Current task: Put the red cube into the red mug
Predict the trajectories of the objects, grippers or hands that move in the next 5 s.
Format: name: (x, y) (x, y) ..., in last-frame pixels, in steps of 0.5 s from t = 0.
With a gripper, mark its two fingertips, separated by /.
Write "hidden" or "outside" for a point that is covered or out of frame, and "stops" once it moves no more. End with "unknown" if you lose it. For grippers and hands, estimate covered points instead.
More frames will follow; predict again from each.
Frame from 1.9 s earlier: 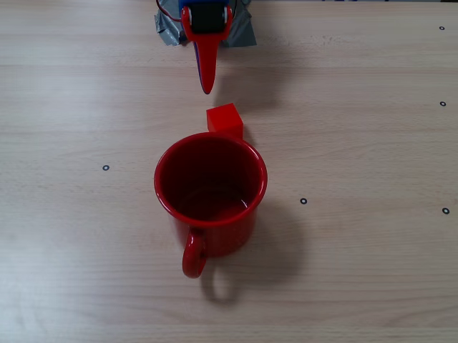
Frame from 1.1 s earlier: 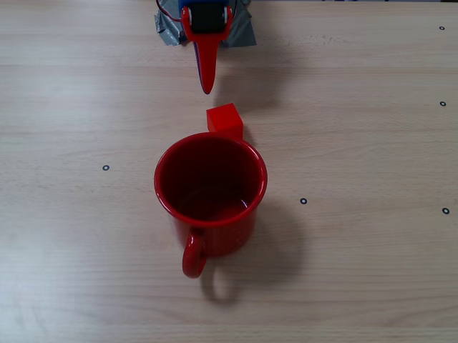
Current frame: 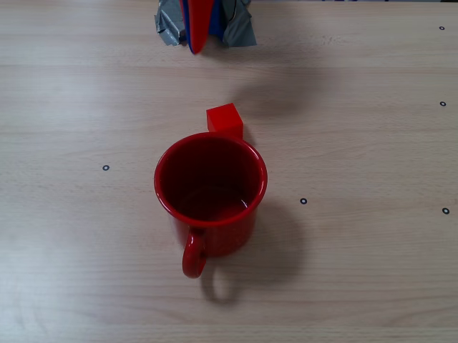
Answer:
red cube: (225, 123) (225, 123) (225, 123) (225, 123) (225, 123) (225, 123) (225, 123) (223, 121) (221, 119) (214, 108) (206, 59)
red and blue gripper: (196, 51)/(195, 53) (202, 46)/(199, 45) (207, 67)/(205, 64) (235, 99)/(211, 72) (251, 122)/(211, 83) (250, 135)/(210, 95) (245, 143)/(212, 104) (240, 142)/(213, 107) (234, 136)/(212, 106) (224, 125)/(206, 97) (213, 81)/(199, 54)

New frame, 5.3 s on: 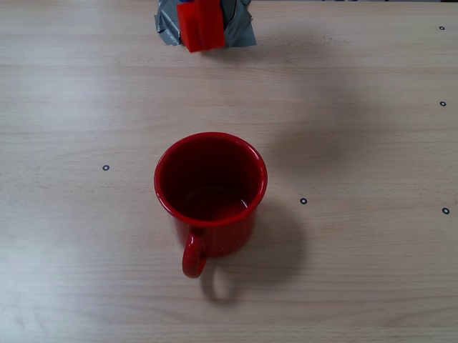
red cube: (201, 26) (199, 11) (200, 72) (203, 150) (204, 161) (219, 199) (208, 202) stops
red and blue gripper: (206, 50)/(195, 24) (203, 30)/(192, 8) (207, 99)/(194, 67) (211, 175)/(197, 143) (211, 186)/(198, 152) (227, 205)/(198, 153) (226, 207)/(198, 154) (191, 116)/(188, 114) (169, 24)/(170, 27) (181, 48)/(181, 50) (194, 73)/(193, 74)

